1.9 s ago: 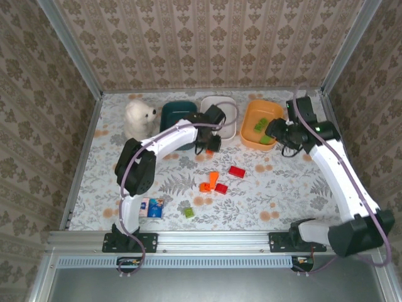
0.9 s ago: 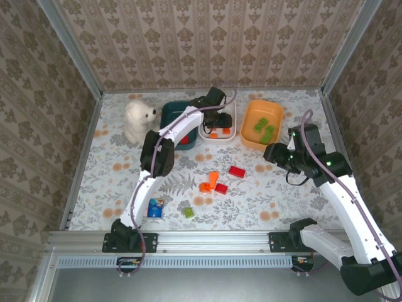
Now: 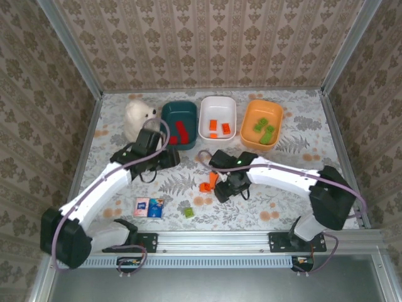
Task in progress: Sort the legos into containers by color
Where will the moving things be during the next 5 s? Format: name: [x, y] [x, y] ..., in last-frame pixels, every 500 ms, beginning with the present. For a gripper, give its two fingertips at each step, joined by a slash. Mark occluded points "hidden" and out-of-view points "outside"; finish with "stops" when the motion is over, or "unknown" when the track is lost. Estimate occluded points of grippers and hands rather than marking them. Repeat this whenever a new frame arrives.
small green lego: [189, 213] [189, 213] [189, 213] hidden hidden hidden hidden [250, 130] [246, 135] stops
robot's left gripper: [164, 161]/[176, 158] [156, 174]/[168, 170] [151, 176]/[164, 172] [130, 187]/[143, 180] [128, 188]/[141, 181] [129, 188]/[141, 181] [148, 181]/[160, 176] [173, 170]/[186, 169] [182, 169]/[195, 169] [216, 161]/[228, 170] [234, 162]/[240, 177]
robot's right gripper: [223, 196]/[235, 188] [216, 197]/[228, 186] [199, 197]/[208, 183] [188, 220]/[193, 203] [187, 219]/[191, 203] [187, 211]/[189, 204] [214, 148]/[220, 145] [251, 125]/[258, 127] [247, 124]/[258, 129] [260, 124]/[274, 131] [273, 156]/[287, 164]

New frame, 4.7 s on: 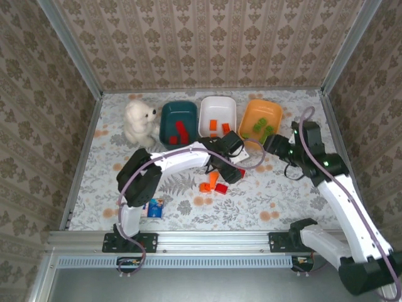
red rectangular lego: [237, 172] hidden hidden [186, 115] [188, 119] [190, 122] stops
orange tapered lego: [214, 179] [214, 179] [214, 179] [214, 179] [214, 179] [214, 179] [214, 179] [214, 179] [219, 151] [223, 123] [222, 119]
robot's left gripper: [227, 165]/[235, 177] [236, 167]/[241, 180] [238, 168]/[239, 173] [198, 117]/[203, 118] [186, 115]/[190, 114] [185, 120]/[194, 117] [174, 115]/[186, 111] [166, 152]/[177, 148] [167, 171]/[178, 168] [174, 178]/[185, 177] [173, 179]/[186, 177]
robot's right gripper: [268, 142]/[282, 149] [271, 161]/[286, 168] [268, 162]/[283, 169] [257, 158]/[271, 163] [238, 161]/[251, 164] [226, 167]/[241, 167] [209, 174]/[223, 174] [210, 179]/[219, 180] [210, 160]/[216, 161] [220, 110]/[225, 111] [217, 112]/[225, 114]

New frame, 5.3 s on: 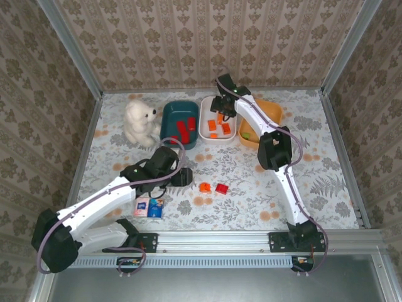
short red lego: [221, 188] hidden hidden hidden hidden hidden hidden hidden [180, 116] stops
robot's left gripper: [177, 175]/[189, 176] [203, 171]/[214, 179] [222, 183]/[225, 199] [223, 181]/[222, 198] [224, 183]/[223, 194] [223, 180]/[224, 186] [190, 120]/[195, 123] [176, 113]/[182, 114] [176, 113]/[184, 114] [173, 113]/[183, 114] [154, 141]/[166, 138]
robot's right gripper: [215, 109]/[226, 112] [233, 108]/[245, 111] [266, 160]/[278, 165] [271, 169]/[284, 174] [271, 170]/[285, 175] [269, 167]/[283, 172] [260, 161]/[273, 166] [258, 160]/[271, 164] [252, 165]/[265, 169] [235, 172]/[249, 172] [210, 190]/[220, 178]

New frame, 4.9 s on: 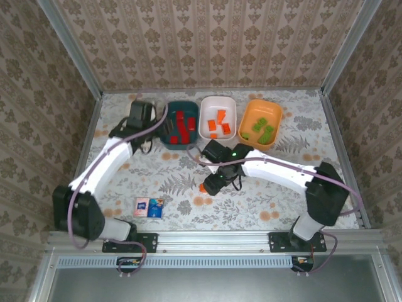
orange square lego: [205, 187] hidden hidden hidden [257, 111] [254, 112] [249, 108] [230, 111] [215, 114] [210, 111] [208, 115]
robot's left gripper: [156, 128]/[168, 125] [141, 172]/[157, 164] [139, 178]/[154, 170] [143, 175]/[158, 166] [175, 168]/[192, 167] [183, 161]/[200, 162] [180, 156]/[198, 157] [170, 151]/[188, 150] [164, 154]/[182, 153] [160, 156]/[179, 153] [155, 155]/[174, 152]
robot's right gripper: [211, 189]/[223, 178] [207, 197]/[212, 180] [201, 191]/[204, 182] [205, 182]/[207, 176] [248, 114]/[254, 114] [251, 108]/[256, 110] [250, 108]/[255, 110] [219, 104]/[225, 106] [211, 108]/[217, 110] [207, 106]/[215, 111] [208, 101]/[219, 106]

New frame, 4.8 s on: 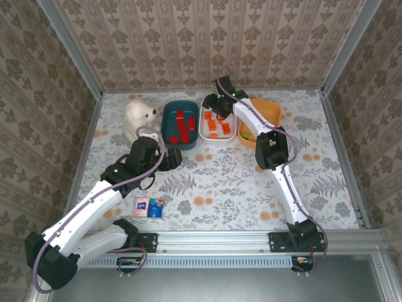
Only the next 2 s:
robot's left gripper: [159, 156]/[178, 154] [138, 156]/[159, 150] [114, 163]/[139, 155] [108, 163]/[132, 160] [120, 144]/[142, 143]
robot's right gripper: [206, 105]/[217, 111] [220, 92]/[240, 97] [265, 136]/[289, 141] [280, 149]/[304, 154] [281, 140]/[303, 144]

